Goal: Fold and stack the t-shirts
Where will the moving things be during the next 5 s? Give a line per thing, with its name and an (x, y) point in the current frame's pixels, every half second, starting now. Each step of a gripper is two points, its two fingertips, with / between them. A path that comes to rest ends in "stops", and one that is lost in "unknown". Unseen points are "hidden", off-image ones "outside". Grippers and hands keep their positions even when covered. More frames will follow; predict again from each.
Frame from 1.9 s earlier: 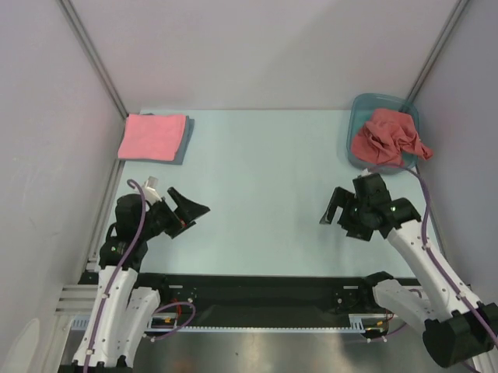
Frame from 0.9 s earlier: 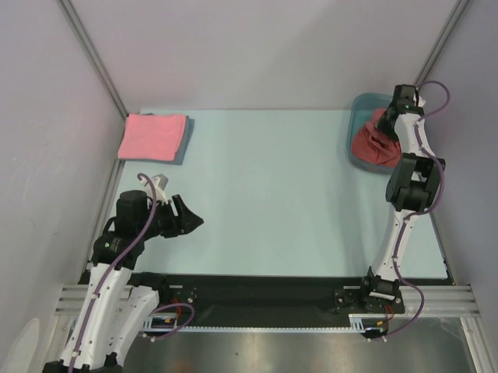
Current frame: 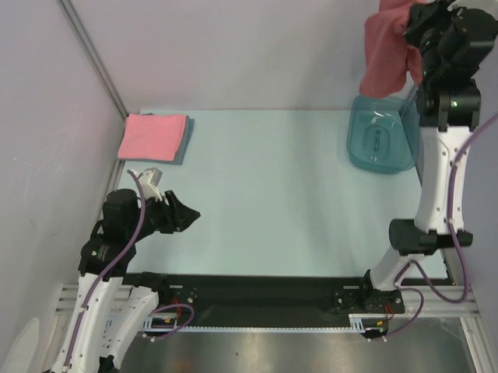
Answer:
coral red t-shirt: (391, 45) (341, 138) (292, 232) (288, 239) (288, 239) (288, 239) (288, 239) (288, 239) (285, 214) (285, 162) (224, 150)
robot's left gripper: (189, 213)/(199, 213) (167, 200)/(179, 202) (169, 217)/(181, 217) (181, 219)/(191, 218) (179, 219)/(190, 218) (179, 220)/(189, 219) (179, 220)/(189, 219) (179, 219)/(190, 218) (178, 216)/(188, 215) (174, 213)/(185, 213) (157, 214)/(171, 215)
robot's right gripper: (420, 6)/(420, 6) (336, 90)/(338, 91) (289, 182)/(305, 186) (275, 297)/(286, 291) (279, 296)/(290, 290) (290, 296)/(299, 292) (289, 291)/(299, 288) (290, 294)/(293, 292) (269, 193)/(269, 193) (260, 48)/(260, 48) (206, 31)/(206, 31)

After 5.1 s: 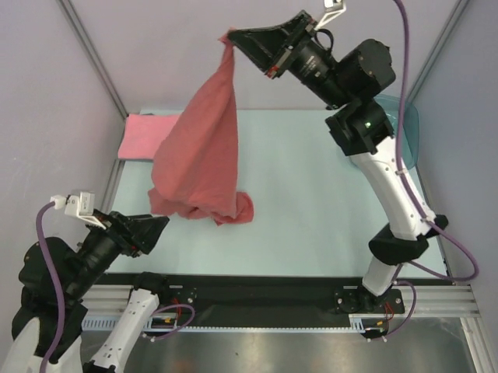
coral red t-shirt: (201, 152) (247, 184) (276, 205) (276, 206) (276, 206) (274, 206) (263, 202) (254, 198) (241, 190) (228, 186) (239, 196)
robot's left gripper: (152, 213)/(167, 214) (175, 203)/(194, 198) (221, 231)/(242, 229) (234, 252)/(252, 250) (241, 254)/(255, 252) (241, 236)/(241, 236) (193, 183)/(193, 183) (166, 154)/(166, 154) (129, 134)/(129, 134) (105, 115)/(105, 115) (121, 126)/(121, 126)
robot's right gripper: (229, 32)/(229, 32) (329, 121)/(329, 121) (362, 185)/(362, 185) (356, 187)/(356, 187) (357, 189)/(357, 189) (367, 189)/(367, 189) (357, 174)/(357, 174) (355, 144)/(355, 144) (374, 119)/(374, 119) (379, 116)/(379, 116) (390, 128)/(390, 128)

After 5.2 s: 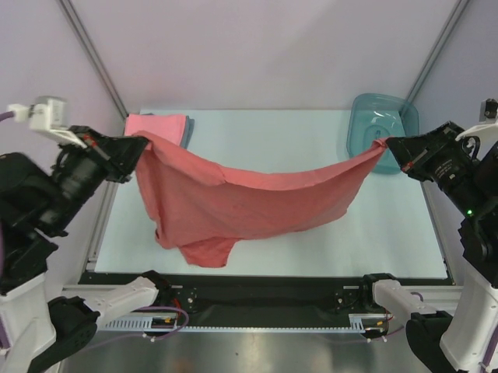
coral red t-shirt: (246, 200) (251, 221) (252, 238) stops
robot's left gripper: (146, 134)/(146, 134) (144, 165)/(144, 165) (179, 209)/(179, 209) (183, 218)/(183, 218) (183, 221)/(183, 221) (185, 221)/(185, 221) (184, 221)/(184, 221) (188, 220)/(188, 220) (206, 223)/(206, 223) stops
robot's right gripper: (389, 137)/(389, 137) (375, 177)/(375, 177) (315, 233)/(315, 233) (303, 234)/(316, 236) (306, 243)/(314, 241) (307, 260)/(318, 256) (309, 255)/(314, 252) (321, 237)/(321, 237) (333, 242)/(333, 243) (323, 236)/(337, 245) (323, 231)/(342, 240)

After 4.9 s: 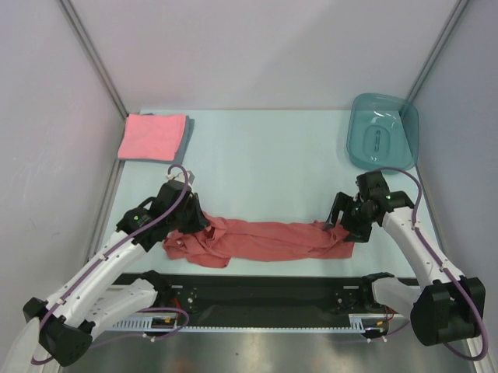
robot's left gripper: (208, 223)/(208, 223) (208, 223)/(208, 223) (208, 223)/(208, 223) (217, 227)/(217, 227) (209, 225)/(223, 224) (223, 209)/(232, 209) (227, 206)/(231, 207) (226, 210)/(235, 210) (236, 214)/(244, 213) (236, 207)/(247, 206) (231, 208)/(244, 207)
robot's right gripper: (323, 229)/(344, 239) (326, 239)/(337, 245) (330, 239)/(331, 240) (331, 240)/(331, 240) (331, 241)/(331, 241) (331, 240)/(331, 240) stops

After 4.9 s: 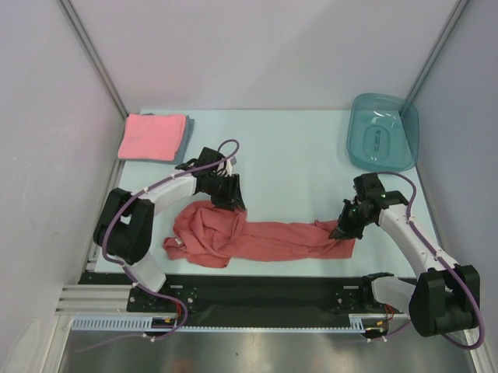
robot's left gripper: (235, 209)/(244, 208) (232, 209)/(246, 208) (246, 217)/(257, 215) (256, 206)/(267, 206) (250, 206)/(264, 205) (250, 208)/(266, 206) (253, 211)/(265, 210) (251, 206)/(264, 204) (251, 209)/(265, 208) (251, 215)/(260, 214) (256, 216)/(256, 216)

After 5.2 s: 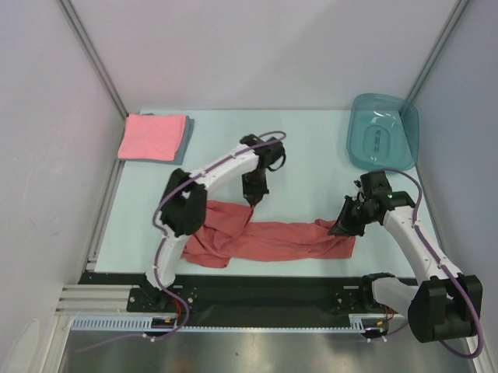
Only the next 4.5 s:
coral red t-shirt: (251, 235) (258, 205) (258, 210) (258, 216) (260, 221) (263, 219) (249, 161) (224, 106) (210, 151) (216, 146)
robot's left gripper: (252, 206)/(252, 206) (180, 125)/(180, 125) (94, 108)/(94, 108) outside (191, 73)/(191, 73) (204, 117)/(204, 117) (195, 69)/(195, 69) (87, 4)/(87, 4) outside (11, 12)/(11, 12)
robot's right gripper: (330, 233)/(330, 233) (345, 161)/(345, 161) (381, 102)/(381, 102) (395, 133)/(395, 133) (356, 124)/(356, 124) (321, 143)/(321, 143) (329, 106)/(329, 106) (358, 62)/(358, 62) (399, 70)/(399, 70) (401, 46)/(401, 46)

